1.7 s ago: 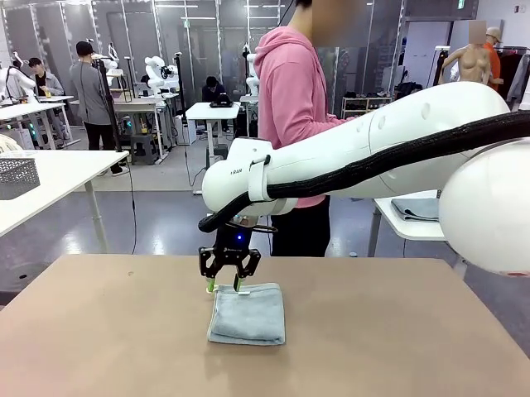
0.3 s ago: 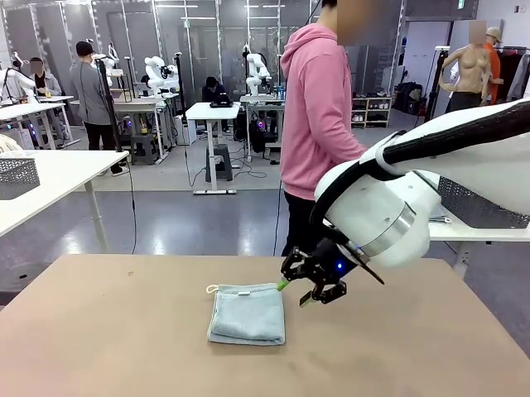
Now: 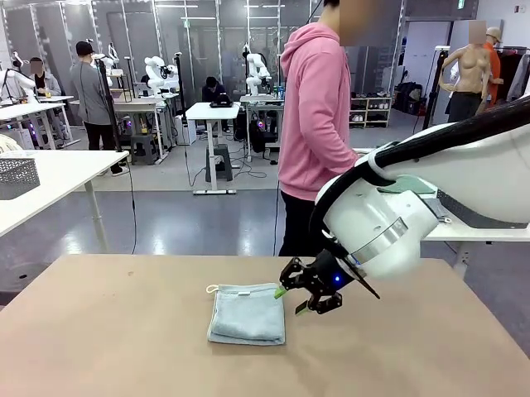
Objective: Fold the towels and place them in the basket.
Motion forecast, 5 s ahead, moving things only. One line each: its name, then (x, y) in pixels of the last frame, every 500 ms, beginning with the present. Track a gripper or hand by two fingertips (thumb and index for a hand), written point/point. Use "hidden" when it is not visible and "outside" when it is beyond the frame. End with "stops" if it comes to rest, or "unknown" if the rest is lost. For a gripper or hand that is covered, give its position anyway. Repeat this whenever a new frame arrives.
light blue towel: (247, 314) (247, 314) (247, 314) (247, 314) (246, 314) (244, 314) (244, 314) (244, 314) (313, 314) (381, 318) (412, 322)
folded green towel: (404, 184) (395, 171) (397, 169) hidden hidden hidden hidden hidden hidden (403, 180) (403, 175)
hand on the left: outside outside outside outside outside outside outside outside (364, 193)/(359, 203) (393, 184)/(392, 193) (403, 178)/(406, 186)
hand on the right: outside (373, 146)/(378, 153) (383, 146)/(388, 152) outside outside outside (393, 142)/(401, 146) (395, 142)/(402, 147) (397, 161)/(407, 163) outside outside
robot's right gripper: (295, 313)/(276, 296) (293, 316)/(275, 300) (286, 318)/(269, 303) (276, 314)/(265, 305) (272, 314)/(265, 308) (269, 312)/(267, 311) (269, 313)/(267, 311) (270, 313)/(268, 311) (330, 306)/(328, 304) (408, 308)/(406, 307) (450, 314)/(429, 304)

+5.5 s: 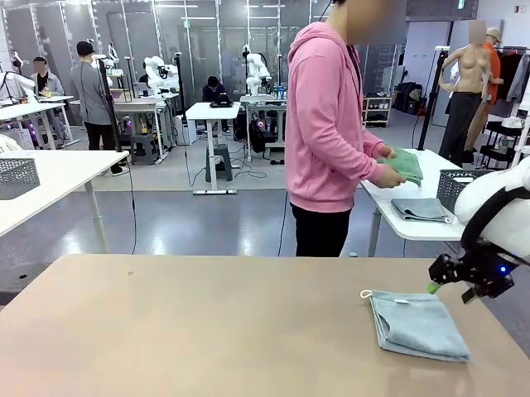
green towel with white loop: (395, 151) (395, 151) (395, 151) (395, 151) (395, 151) (412, 119) (346, 143) (279, 167) (245, 194) (243, 215) (242, 257)
folded green towel: (402, 165) (421, 200) (422, 206) stops
hand on the left: (402, 175)/(406, 181) (419, 199)/(425, 208) (367, 210)/(363, 217) (361, 201)/(354, 208) (357, 198)/(349, 205) (365, 184)/(360, 192) (320, 171)/(315, 178) (275, 158)/(270, 165) (238, 154)/(233, 160) (188, 172)/(184, 182) (162, 176)/(157, 191)
hand on the right: (388, 151)/(394, 156) (398, 172)/(408, 180) (388, 154)/(397, 154) (380, 139)/(388, 137) (378, 146)/(385, 146) (408, 107)/(414, 103) (347, 124)/(350, 125) (287, 141)/(286, 148) (253, 165)/(247, 179) (291, 163)/(282, 179) (317, 178)/(312, 189)
robot's right gripper: (460, 303)/(431, 293) (473, 278)/(432, 269) (475, 285)/(435, 275) (474, 284)/(434, 274) (474, 274)/(434, 265) (512, 182)/(472, 178) outside/(516, 142) outside/(521, 145) stops

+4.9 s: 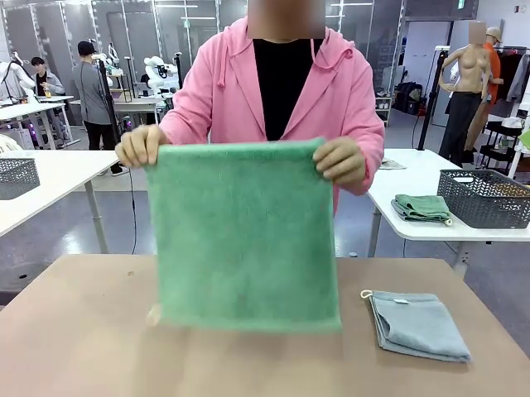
green towel with white loop: (245, 237) (232, 341) (234, 328) stops
hand on the left: (157, 148)/(152, 163) (180, 290)/(173, 301) (183, 279)/(176, 289) (204, 244)/(200, 254) (187, 247)/(182, 255) (231, 247)/(225, 254) (280, 235)/(274, 242) (326, 222)/(319, 229) (349, 223)/(344, 230) (361, 229)/(356, 237) outside
hand on the right: (321, 146)/(314, 158) (301, 303)/(306, 313) (298, 288)/(306, 295) (326, 244)/(341, 251) (325, 226)/(337, 234) (321, 213)/(328, 220) (326, 200)/(331, 208) outside outside outside (362, 163)/(371, 160)
robot's left gripper: outside outside outside outside outside outside (56, 194)/(52, 164) (84, 252)/(89, 216) (88, 257)/(93, 221) (104, 308)/(120, 268) (119, 350)/(135, 309)
robot's right gripper: outside/(521, 144) outside/(521, 144) outside/(521, 144) outside/(521, 144) outside/(521, 144) (527, 153)/(504, 156) (423, 235)/(418, 266) (400, 274)/(401, 313) (399, 274)/(400, 314) (371, 318)/(379, 364) (343, 335)/(350, 380)

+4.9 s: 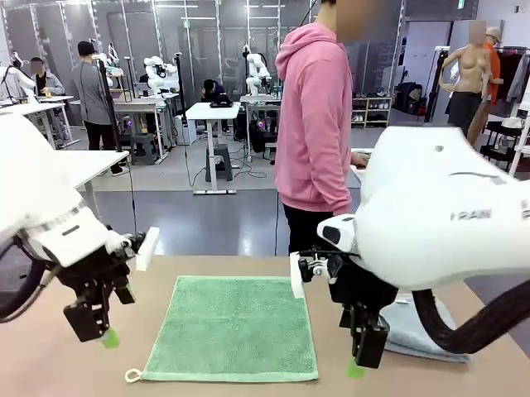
green towel with white loop: (234, 329) (234, 329) (234, 329) (234, 329) (234, 329) (234, 329) (234, 329) (234, 330) (235, 326) (237, 318) (238, 311)
beige towel: (373, 160) (373, 160) (374, 160) (379, 150) (379, 141) (379, 142) (380, 153) (383, 161) hidden hidden hidden
hand on the left: outside outside (386, 134)/(385, 141) (396, 97)/(400, 101) (394, 95)/(399, 101) (398, 117)/(401, 125) (397, 138)/(396, 147) (405, 140)/(404, 149) outside outside outside
hand on the right: (361, 164)/(369, 160) (368, 160)/(376, 160) (371, 158)/(380, 160) (377, 127)/(385, 124) (382, 95)/(389, 91) (386, 98)/(393, 97) (385, 113)/(391, 113) outside outside outside outside
robot's left gripper: (114, 343)/(131, 302) (143, 359)/(154, 321) (153, 370)/(164, 333) (150, 381)/(160, 344) (149, 395)/(158, 357) (150, 395)/(158, 364) (155, 387)/(159, 367) (157, 380)/(158, 376) (158, 379)/(159, 375) (169, 356)/(170, 352) (171, 316)/(171, 313)
robot's right gripper: (347, 331)/(355, 377) (329, 342)/(337, 386) (314, 350)/(322, 393) (308, 348)/(313, 388) (307, 348)/(311, 387) (306, 352)/(309, 388) (301, 366)/(302, 375) (302, 370)/(302, 380) (303, 372)/(303, 372) (298, 350)/(298, 350) (297, 323)/(297, 323)

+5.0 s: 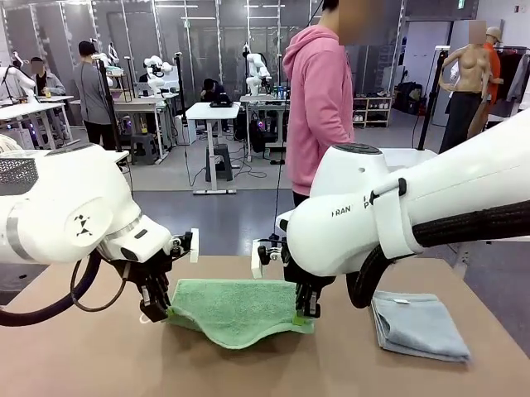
green towel with white loop: (238, 311) (238, 313) (237, 308) (238, 301) (238, 295) stops
hand on the left: outside (400, 160)/(397, 170) outside (403, 176)/(400, 185) outside outside outside outside (333, 214)/(327, 221) (349, 209)/(342, 216) outside
robot's left gripper: (171, 316)/(171, 313) (172, 314)/(172, 311) (170, 288)/(170, 285) (179, 275)/(179, 273) (183, 267)/(183, 265) (184, 272)/(184, 262) (181, 268)/(179, 254) (183, 261)/(178, 243) (183, 262)/(178, 244) (176, 250)/(166, 234) (149, 217)/(131, 196)
robot's right gripper: (297, 323)/(297, 323) (295, 324)/(295, 324) (295, 290)/(295, 291) (293, 280)/(293, 281) (298, 273)/(298, 274) (292, 268)/(291, 272) (299, 252)/(296, 268) (299, 241)/(292, 259) (298, 241)/(291, 259) (307, 248)/(291, 263) (312, 257)/(284, 266)

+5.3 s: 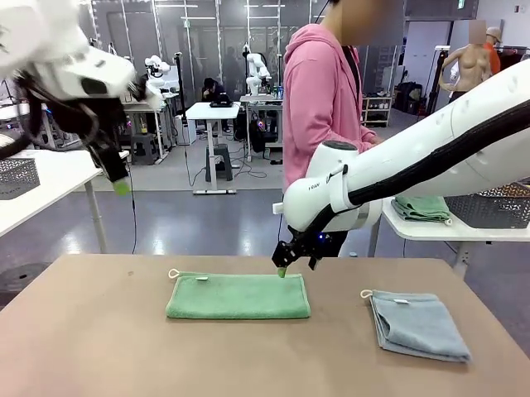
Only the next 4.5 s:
green towel with white loop: (238, 296) (238, 296) (238, 296) (238, 296) (239, 296) (239, 296) (240, 296) (245, 296) (280, 295) (292, 294)
folded green towel: (421, 206) (421, 206) (421, 206) (421, 206) (421, 206) (421, 206) (421, 206) (421, 206) (417, 205) (414, 193)
folded grey towel: (419, 210) (419, 210) (419, 210) (419, 210) (419, 210) (419, 210) (419, 210) (419, 210) (415, 209) (411, 198)
beige towel: hidden hidden hidden hidden (424, 203) (424, 203) (424, 203) (424, 203) (421, 200) (417, 187)
dark grey perforated basket: (484, 198) (484, 198) (484, 198) (484, 198) (484, 198) (484, 198) (484, 198) hidden (422, 165) (416, 162)
hand on the left: outside outside outside outside outside outside outside (408, 213)/(404, 221) (426, 209)/(423, 220) (414, 191)/(414, 201)
hand on the right: (378, 141)/(384, 146) (383, 146)/(389, 149) (383, 149)/(390, 153) (384, 150)/(390, 155) (386, 149)/(393, 153) outside outside outside outside outside
robot's left gripper: (123, 191)/(106, 167) (83, 152)/(63, 127) (58, 129)/(36, 104) stops
robot's right gripper: (311, 268)/(282, 274) (312, 286)/(281, 289) (321, 297)/(288, 298) (319, 298)/(287, 298) (306, 302)/(298, 302) (301, 300)/(293, 300) (297, 300)/(295, 300) (296, 300)/(295, 300) (336, 278)/(334, 278) (329, 263)/(327, 263)

